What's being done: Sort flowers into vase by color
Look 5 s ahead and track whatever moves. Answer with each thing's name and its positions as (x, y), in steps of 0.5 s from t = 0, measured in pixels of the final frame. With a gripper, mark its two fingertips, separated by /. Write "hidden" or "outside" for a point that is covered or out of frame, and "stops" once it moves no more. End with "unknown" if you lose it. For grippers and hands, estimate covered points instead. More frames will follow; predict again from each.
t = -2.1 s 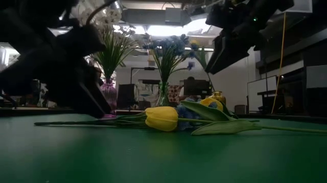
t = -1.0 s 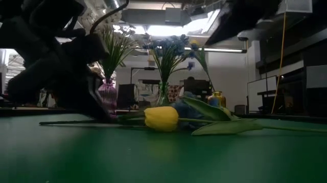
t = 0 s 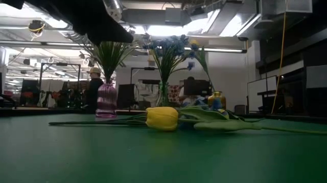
blue flower bunch: (165, 118) (165, 118) (165, 118) (166, 116) (169, 110) (173, 104) (137, 47) (115, 13) hidden (117, 7) (123, 10)
robot's left gripper: (131, 39)/(131, 39) (126, 72)/(118, 72) (133, 97)/(126, 101) (130, 118)/(123, 126) (127, 124)/(126, 125) (130, 112)/(130, 112) (139, 51)/(139, 51) outside outside outside outside

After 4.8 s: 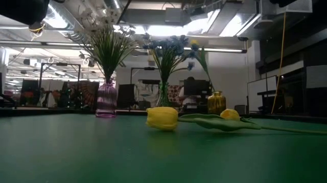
blue flower bunch: (124, 11) (120, 9) (126, 10) (129, 11) (131, 12) (142, 15) (155, 20) (154, 23) (155, 24) (156, 22) (158, 25)
robot's right gripper: outside outside outside outside outside outside (151, 3)/(152, 3) (147, 45)/(148, 45) (152, 51)/(153, 51) (154, 46)/(154, 45) (156, 45)/(156, 45)

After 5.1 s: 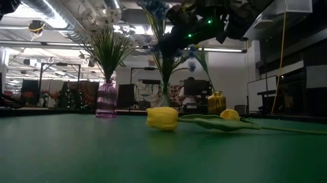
blue flower bunch: (158, 25) (160, 30) (161, 33) (163, 24) (164, 20) (176, 16) (191, 12) (192, 24) (180, 25) stops
robot's right gripper: (157, 46)/(157, 46) (157, 51)/(157, 50) (159, 57)/(160, 57) (158, 50)/(158, 49) (163, 47)/(163, 47) (168, 27)/(168, 27) (188, 33)/(189, 33) (184, 46)/(184, 46) (169, 47)/(169, 47) (171, 48)/(171, 48) (173, 47)/(173, 47)

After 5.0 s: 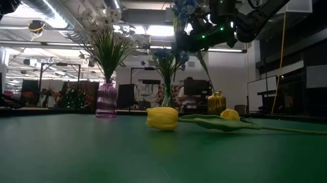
blue flower bunch: (180, 27) (180, 33) (179, 38) (178, 44) (177, 45) (177, 46) (178, 47) (179, 48) (178, 49) (178, 49) (176, 54)
robot's right gripper: (173, 47)/(173, 47) (171, 51)/(172, 51) (171, 55)/(172, 55) (170, 60)/(171, 60) (169, 64)/(170, 65) (165, 63)/(170, 64) (171, 55)/(177, 57) (182, 54)/(187, 55) (182, 46)/(188, 47) (183, 42)/(184, 42) (179, 48)/(179, 48)

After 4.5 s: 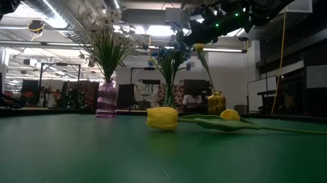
blue flower bunch: (178, 49) (176, 54) (174, 59) stops
robot's right gripper: (183, 42)/(184, 42) (179, 48)/(179, 48) (175, 53)/(176, 53) (176, 47)/(181, 48) (191, 43)/(195, 44) (215, 47)/(215, 48) (230, 60)/(222, 59) (250, 97)/(235, 94) (245, 111)/(229, 106) (249, 122)/(231, 117) (241, 125)/(235, 123)

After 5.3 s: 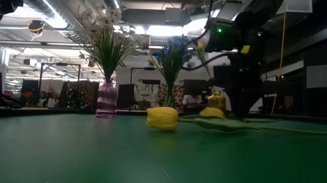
yellow tulip: (232, 117) (200, 56) (221, 18) (226, 28) (223, 31) (222, 32) (221, 33) (221, 36) (219, 45) (215, 53) (215, 58)
robot's right gripper: (237, 123)/(236, 123) (198, 58)/(198, 58) outside (228, 8)/(228, 8) (224, 19)/(224, 19) (221, 30)/(221, 30) (221, 25)/(221, 25) (221, 23)/(221, 23) (219, 37)/(219, 37) (212, 46)/(213, 46) (214, 54)/(214, 54)

